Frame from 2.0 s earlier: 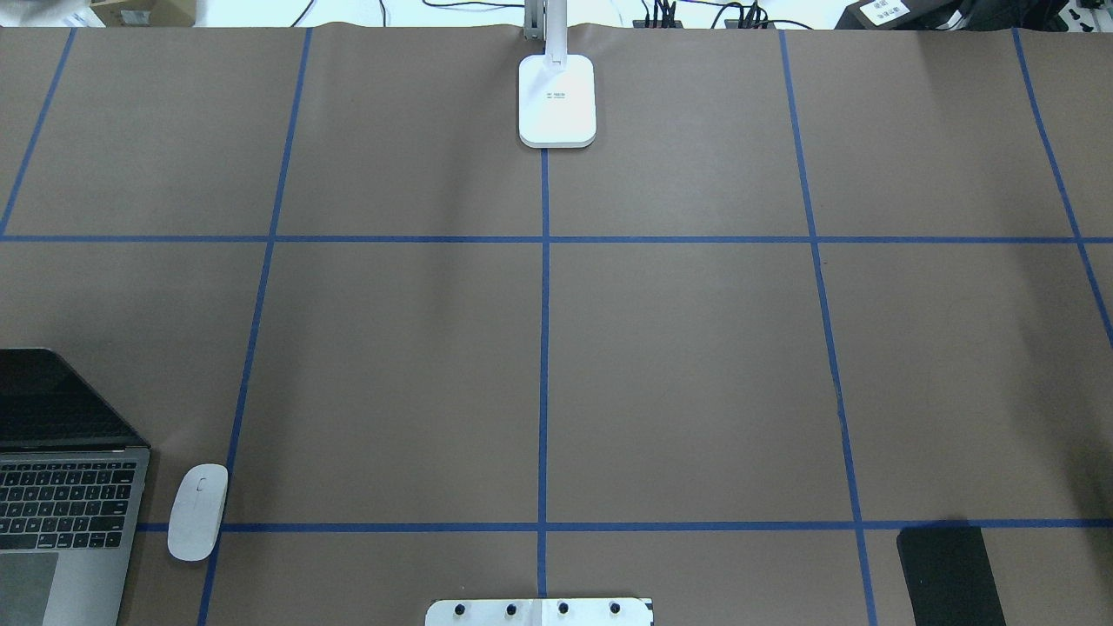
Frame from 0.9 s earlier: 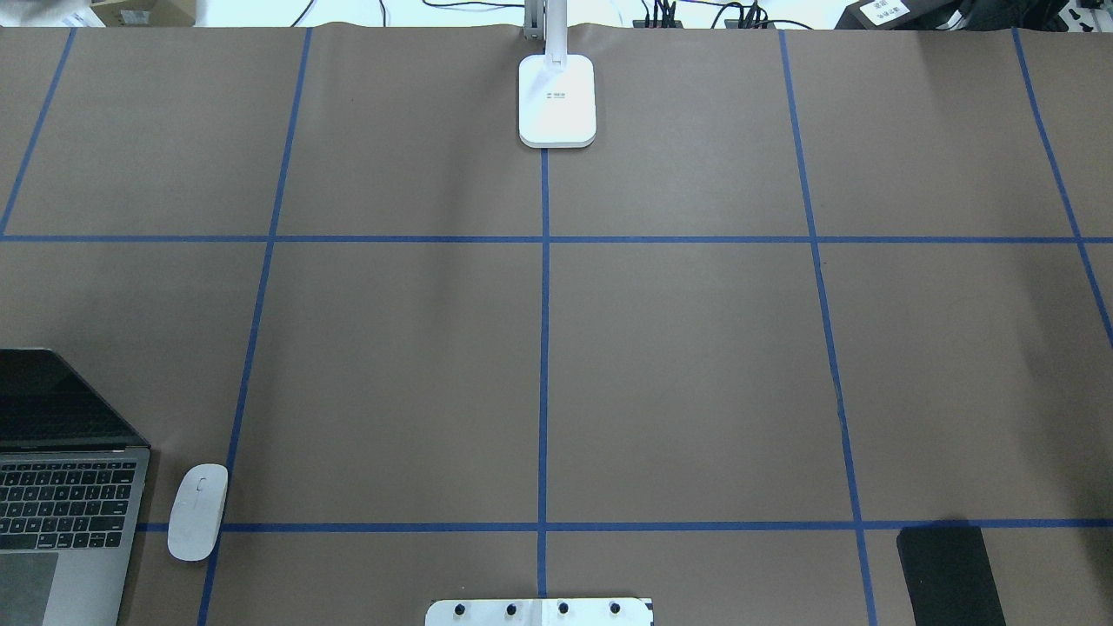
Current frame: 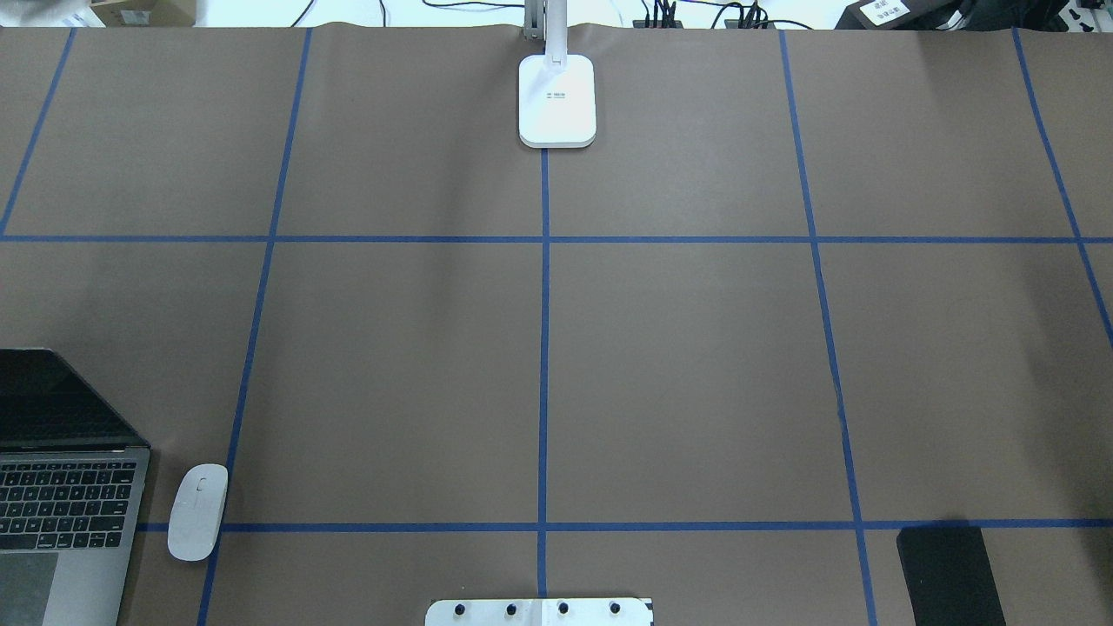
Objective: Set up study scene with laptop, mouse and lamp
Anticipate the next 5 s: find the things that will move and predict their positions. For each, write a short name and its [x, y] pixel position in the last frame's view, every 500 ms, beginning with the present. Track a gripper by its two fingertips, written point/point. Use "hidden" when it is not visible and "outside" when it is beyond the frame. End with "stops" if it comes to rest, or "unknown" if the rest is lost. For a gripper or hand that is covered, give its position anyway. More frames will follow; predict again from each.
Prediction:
grey open laptop: [35, 492] [35, 492] [34, 494] [34, 500] [36, 503] [43, 503] [53, 493] [65, 482] [75, 472] [77, 462] [73, 456]

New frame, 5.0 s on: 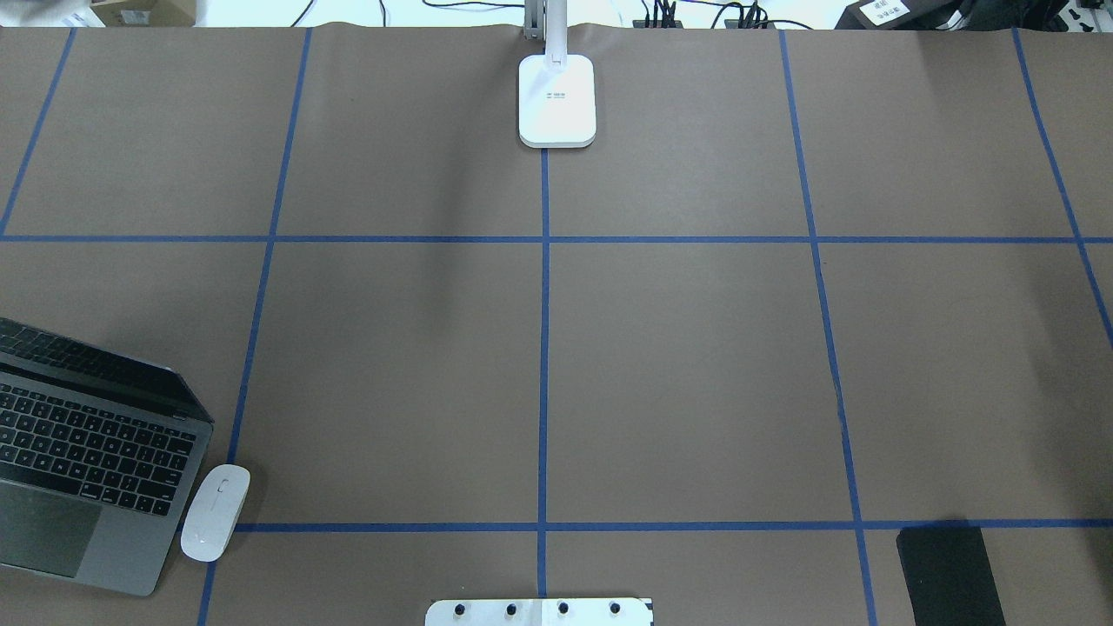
grey open laptop: [73, 456] [63, 441] [60, 428] [69, 408] [78, 389] [92, 369] [116, 348] [149, 324] [183, 300] [227, 306] [253, 314]
robot's left gripper: outside outside outside outside outside outside outside outside [24, 144]/[28, 139] [101, 153]/[104, 149] [136, 165]/[139, 160]

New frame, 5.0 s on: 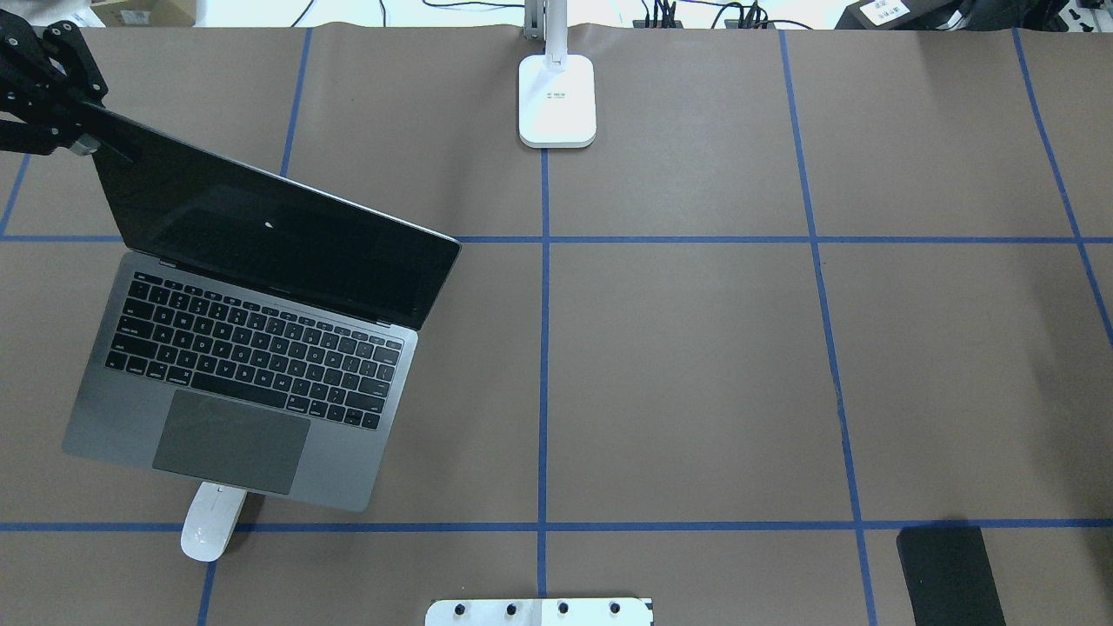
grey open laptop: [254, 315] [270, 314] [285, 312] [301, 311] [307, 303] [303, 295] [293, 287] [281, 275] [269, 272] stops
robot's left gripper: [137, 165]/[140, 161] [161, 167]/[164, 163] [181, 162]/[184, 157] [199, 152]/[203, 148] [208, 145]/[211, 142] [205, 144]/[209, 140] [203, 141]/[206, 137] [196, 130]/[199, 127] [190, 129]/[193, 125] [181, 135]/[184, 132] [175, 135]/[178, 131]

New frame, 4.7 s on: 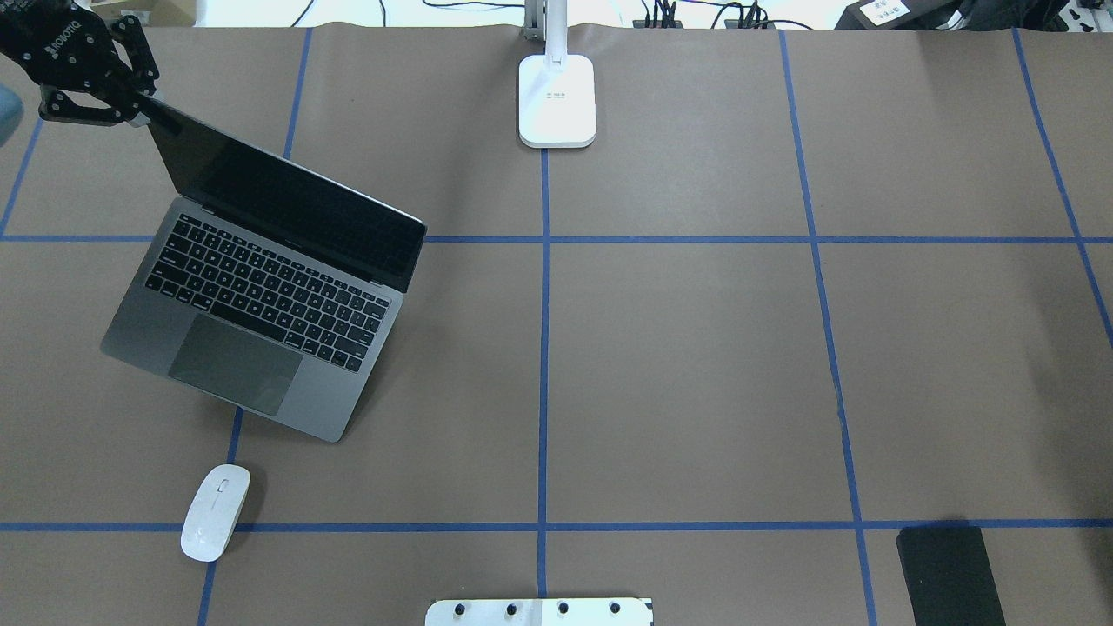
grey open laptop: [263, 277] [264, 278] [267, 285] [272, 294] [285, 308] [314, 321] [339, 319] [369, 310] [393, 301] [414, 290] [442, 275]
robot's left gripper: [178, 136]/[181, 132] [172, 134]/[175, 131] [167, 139]/[169, 136] [176, 160]/[179, 157] [194, 174]/[196, 171] [231, 191]/[233, 188] [251, 186]/[253, 182] [291, 188]/[293, 185] [307, 185]/[308, 181] [325, 177]/[326, 173] [348, 165]/[349, 162]

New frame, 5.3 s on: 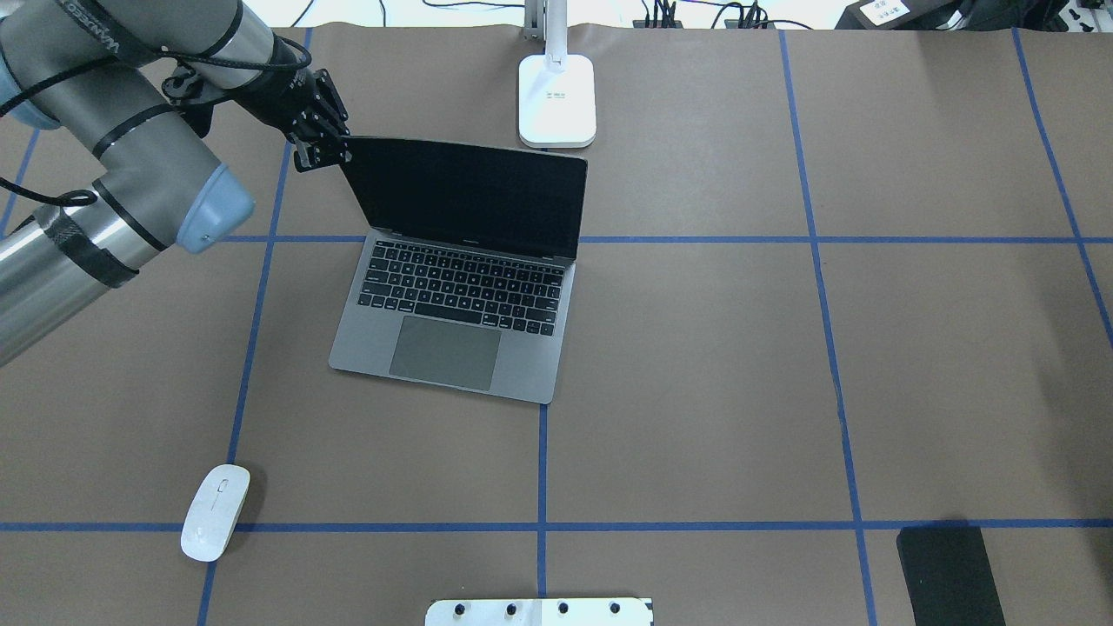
grey open laptop: [457, 266] [473, 265] [483, 259] [493, 240] [504, 237] [518, 237] [525, 242] [525, 247] stops
robot's left gripper: [362, 165]/[362, 161] [380, 169]/[380, 165] [387, 162]/[386, 158] [391, 154]/[390, 151] [398, 147]/[398, 143] [414, 162]/[414, 158] [424, 174]/[424, 170] [422, 176]/[422, 172] [418, 185]/[420, 160] [402, 185]/[405, 122] [363, 198]/[375, 131]

